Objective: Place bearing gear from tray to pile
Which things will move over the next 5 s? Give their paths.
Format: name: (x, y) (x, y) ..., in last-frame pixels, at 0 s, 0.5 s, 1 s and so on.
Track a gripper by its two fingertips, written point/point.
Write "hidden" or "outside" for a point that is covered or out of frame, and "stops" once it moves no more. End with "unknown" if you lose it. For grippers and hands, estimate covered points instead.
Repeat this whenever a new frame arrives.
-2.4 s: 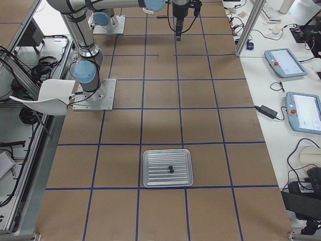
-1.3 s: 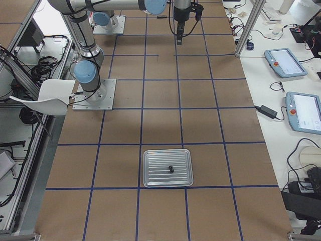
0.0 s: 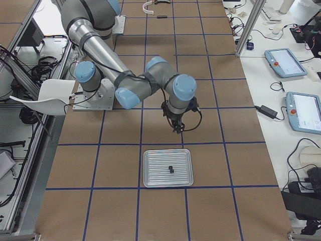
small black bearing gear: (172, 171) (172, 171) (172, 171) (172, 171) (172, 171) (172, 171) (172, 171) (172, 171) (172, 172) (175, 151) (179, 130)
robot's right gripper: (166, 117)/(175, 132) (165, 150)/(181, 158) (169, 163)/(185, 164) (167, 172)/(182, 171) (166, 172)/(181, 170) (166, 172)/(180, 170) (165, 172)/(179, 170) (169, 174)/(177, 173) (170, 174)/(174, 173) (172, 176)/(176, 176) (173, 163)/(178, 163)

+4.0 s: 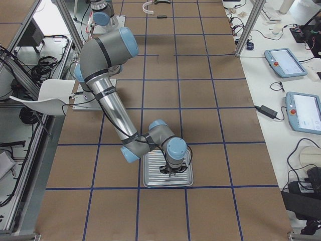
small black bearing gear: (172, 172) (176, 150) (180, 128) (184, 107) (184, 71) (183, 44) (180, 45) (177, 46) stops
robot's left gripper: outside outside outside outside outside outside outside outside outside outside outside/(172, 0)
robot's right gripper: (170, 174)/(174, 173) (172, 176)/(176, 176) (173, 160)/(178, 161) (181, 108)/(185, 110) (183, 61)/(186, 63) (181, 37)/(183, 40) (177, 32)/(179, 34) (176, 36)/(177, 38) (175, 32)/(180, 40) (179, 33)/(186, 41) (180, 48)/(187, 56)

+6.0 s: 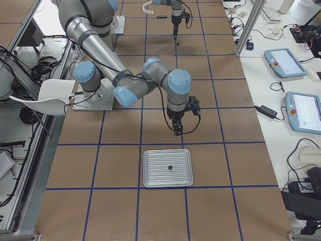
small black bearing gear: (171, 167) (171, 167) hidden hidden hidden hidden (178, 167) (179, 133) (180, 86) (180, 49) (178, 46)
robot's left gripper: (177, 31)/(176, 37) (179, 37)/(178, 44) (179, 39)/(178, 45) (179, 40)/(178, 42) (180, 28)/(180, 29) (180, 10)/(179, 11) (170, 2)/(170, 4) (163, 8)/(163, 9) (164, 5)/(163, 9) (170, 3)/(168, 8) (177, 6)/(175, 10)
robot's right gripper: (172, 119)/(177, 134) (169, 154)/(174, 170) (168, 160)/(174, 174) (168, 161)/(173, 175) (169, 163)/(173, 174) (170, 166)/(172, 172) (171, 166)/(172, 170) (177, 133)/(179, 137) (181, 77)/(182, 80) (179, 44)/(179, 47) (181, 38)/(180, 40)

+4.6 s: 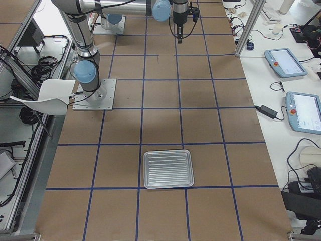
small black bearing gear: (180, 42) (178, 46) (176, 50) (174, 54) (174, 55) (174, 55) (174, 55) (174, 55) (174, 55) (175, 55) hidden
robot's left gripper: (171, 4)/(169, 9) (178, 6)/(175, 11) (180, 10)/(177, 15) (180, 12)/(177, 16) (180, 16)/(177, 21) (178, 27)/(178, 33) (173, 40)/(173, 47) (173, 46)/(174, 54) (175, 49)/(176, 55) (175, 52)/(175, 55) (178, 42)/(179, 44)
robot's right gripper: (179, 41)/(179, 43) (180, 40)/(180, 42) (175, 48)/(176, 50) (174, 49)/(175, 53) (180, 37)/(182, 45) (189, 30)/(189, 40) (176, 30)/(175, 39) (177, 32)/(176, 42) (181, 31)/(180, 41) stops

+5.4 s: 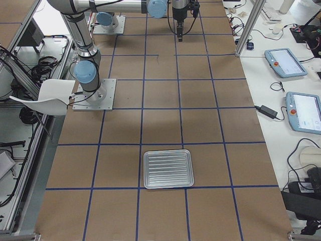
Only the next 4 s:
robot's left gripper: (181, 20)/(181, 21) (173, 8)/(173, 9) (165, 9)/(164, 10) (162, 10)/(162, 11) (163, 9)/(163, 11) (164, 9)/(163, 11) (168, 3)/(166, 8) outside/(173, 3) outside

